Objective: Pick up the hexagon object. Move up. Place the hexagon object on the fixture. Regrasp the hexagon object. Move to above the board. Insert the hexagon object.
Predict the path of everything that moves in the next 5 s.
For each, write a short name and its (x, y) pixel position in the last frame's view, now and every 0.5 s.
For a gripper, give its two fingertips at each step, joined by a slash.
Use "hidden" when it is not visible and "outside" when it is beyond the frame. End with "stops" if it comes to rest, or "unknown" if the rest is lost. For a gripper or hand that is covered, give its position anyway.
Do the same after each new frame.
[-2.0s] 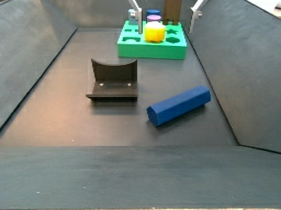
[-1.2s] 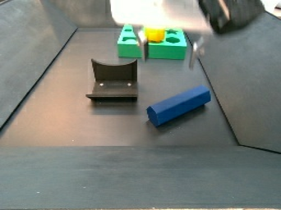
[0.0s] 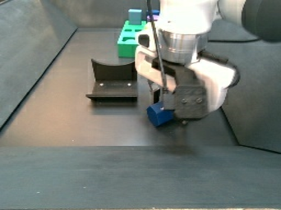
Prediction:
blue hexagonal prism: (179, 106) (176, 105) (176, 104) (174, 102) (176, 93) (177, 76) (180, 55) (181, 29) (155, 16) (141, 15) (127, 14)
gripper: (156, 103)/(183, 119) (161, 107)/(177, 117) (162, 109)/(174, 117) (162, 107)/(173, 115) (163, 98)/(175, 106) (164, 83)/(177, 91) (167, 61)/(182, 68) (166, 38)/(183, 45) (145, 26)/(161, 30) (131, 26)/(147, 27) (117, 24)/(134, 24)

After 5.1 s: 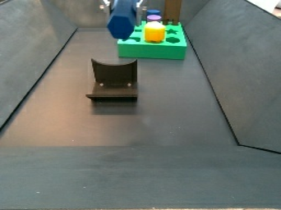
blue hexagonal prism: (124, 14) (115, 14) (113, 22) (114, 35) (114, 55) (113, 64) stops
gripper: (114, 23)/(131, 24) (103, 21)/(120, 22) (104, 19)/(121, 19) (106, 41)/(122, 40) (107, 68)/(121, 68) (97, 69)/(128, 69) (92, 47)/(126, 46) (89, 24)/(125, 22) outside stops

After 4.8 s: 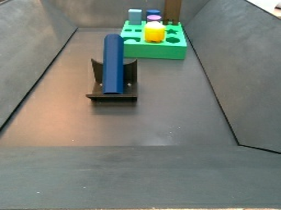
blue hexagonal prism: (113, 64) (113, 64) (113, 64) (113, 64) (113, 64) (113, 64) (113, 64) (114, 60) (114, 41) (113, 20) (110, 4)
gripper: outside outside outside outside outside (94, 14)/(130, 12) (96, 40)/(129, 38) (107, 54)/(121, 53) (107, 32)/(122, 31) (104, 5)/(121, 5) outside

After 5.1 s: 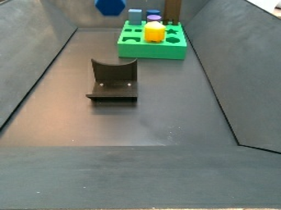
blue hexagonal prism: (109, 1) hidden hidden hidden hidden hidden (170, 2) (173, 7) (175, 16) (176, 16) (176, 18)
gripper: outside outside outside outside outside outside outside outside (170, 1)/(181, 2) (171, 1)/(182, 2) (172, 4)/(183, 5)

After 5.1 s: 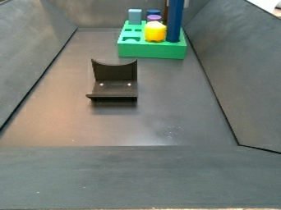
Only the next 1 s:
blue hexagonal prism: (175, 18) (174, 22) (174, 27)
gripper: (171, 5)/(181, 6) (170, 9)/(180, 11) (171, 15)/(180, 17)

